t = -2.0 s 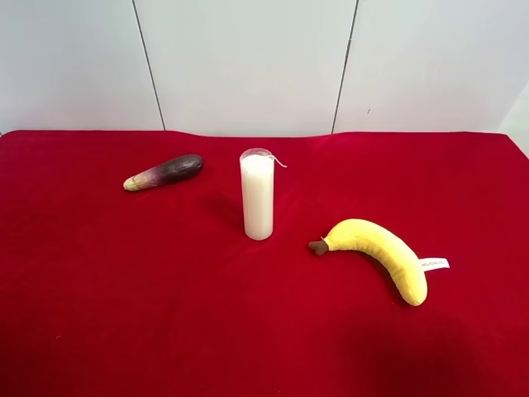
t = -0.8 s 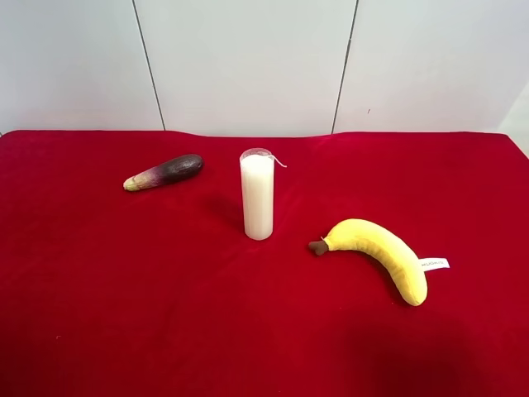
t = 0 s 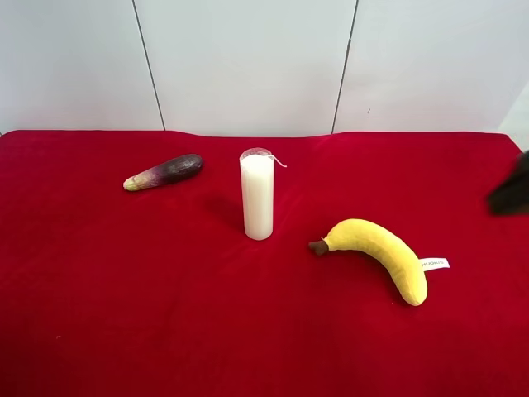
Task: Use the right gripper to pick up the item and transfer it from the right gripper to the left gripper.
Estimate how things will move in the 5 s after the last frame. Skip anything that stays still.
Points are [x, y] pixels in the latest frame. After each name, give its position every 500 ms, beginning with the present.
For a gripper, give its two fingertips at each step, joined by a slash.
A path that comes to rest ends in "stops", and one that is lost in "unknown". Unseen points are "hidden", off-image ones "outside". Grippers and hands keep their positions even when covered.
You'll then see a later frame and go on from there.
yellow plush banana: [380, 249] [380, 249] [380, 249] [384, 236] [389, 220] [379, 201] [343, 178] [306, 154] [256, 134] [249, 136] [248, 136]
left gripper: outside outside outside outside outside outside outside [17, 239]/[0, 153] [76, 227]/[43, 126] [152, 198]/[119, 107] [214, 189]/[182, 103]
right gripper: [492, 212]/[488, 198] [441, 252]/[461, 235] [389, 292]/[435, 272] [384, 284]/[428, 271] [393, 260]/[426, 259] [392, 240]/[418, 243] [374, 226]/[400, 221] [356, 211]/[382, 199] [304, 187]/[330, 173] [299, 190]/[325, 175] [298, 190]/[325, 175]

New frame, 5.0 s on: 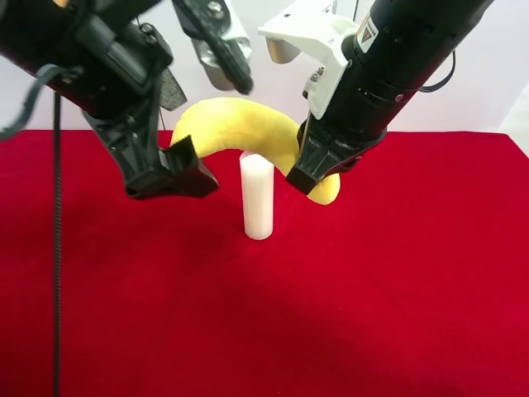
yellow plush banana: [248, 136] [248, 139] [249, 142] [248, 148] [245, 156] [246, 154] [250, 149] [246, 143] [179, 134] [111, 126] [107, 189]
left gripper: [214, 189]/[182, 103] [216, 169]/[192, 113] [219, 149]/[203, 123] [217, 144]/[204, 131] [211, 151]/[199, 137] [212, 149]/[200, 135] [216, 143]/[204, 130] [212, 138]/[199, 125] [145, 137]/[136, 124] [79, 135]/[74, 123] [79, 203]/[76, 190]
right gripper: [298, 190]/[325, 175] [295, 196]/[328, 180] [292, 201]/[332, 185] [351, 210]/[378, 190] [433, 245]/[422, 229] outside outside outside outside outside outside

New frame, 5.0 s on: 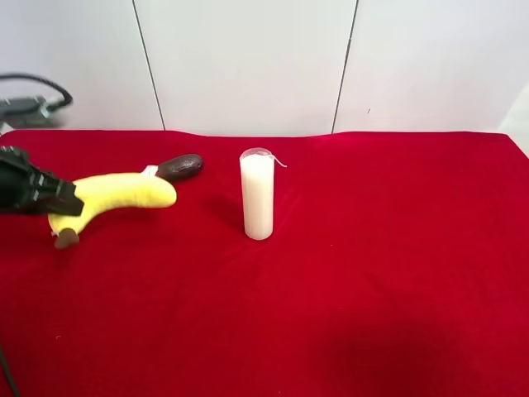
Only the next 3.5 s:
yellow plush banana: [109, 197] [116, 231] [110, 242] stops
left gripper: [81, 211]/[78, 198] [92, 240]/[93, 217] [113, 190]/[85, 154] outside outside outside outside outside

